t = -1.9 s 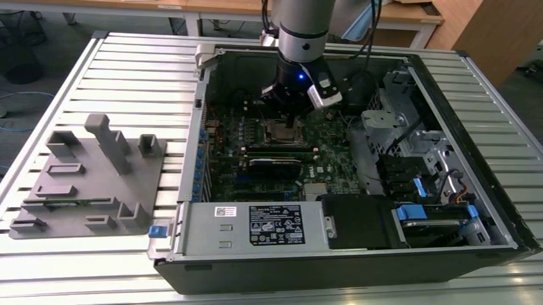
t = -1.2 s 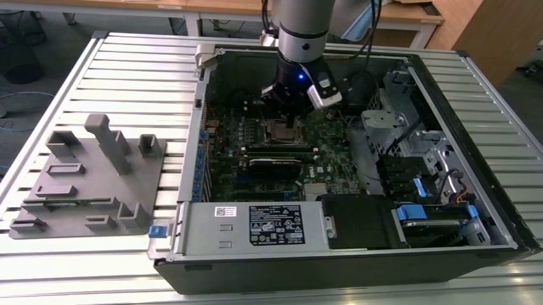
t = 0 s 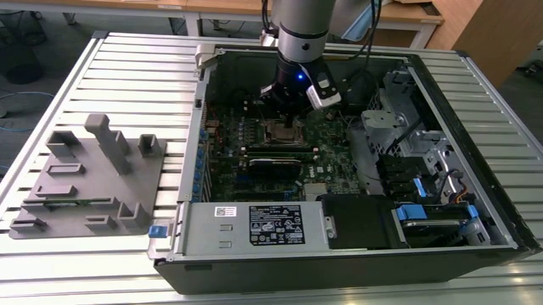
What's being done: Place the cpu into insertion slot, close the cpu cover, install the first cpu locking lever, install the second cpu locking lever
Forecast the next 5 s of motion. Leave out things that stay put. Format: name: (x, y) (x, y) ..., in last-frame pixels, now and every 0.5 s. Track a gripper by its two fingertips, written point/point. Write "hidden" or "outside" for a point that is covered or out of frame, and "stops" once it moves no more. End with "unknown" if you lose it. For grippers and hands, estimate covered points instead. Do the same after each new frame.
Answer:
gripper: (289, 131)/(289, 131) (288, 131)/(287, 131) (283, 132)/(283, 132) (279, 132)/(279, 132) (276, 132)/(276, 132) (274, 133)/(274, 133) stops

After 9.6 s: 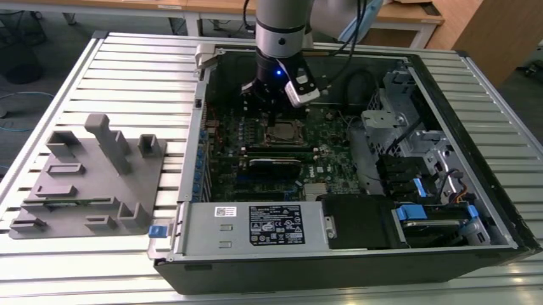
gripper: (273, 130)/(273, 130) (274, 130)/(274, 130) (279, 130)/(278, 130) (283, 130)/(283, 130) (286, 130)/(285, 130) (286, 130)/(286, 130) stops

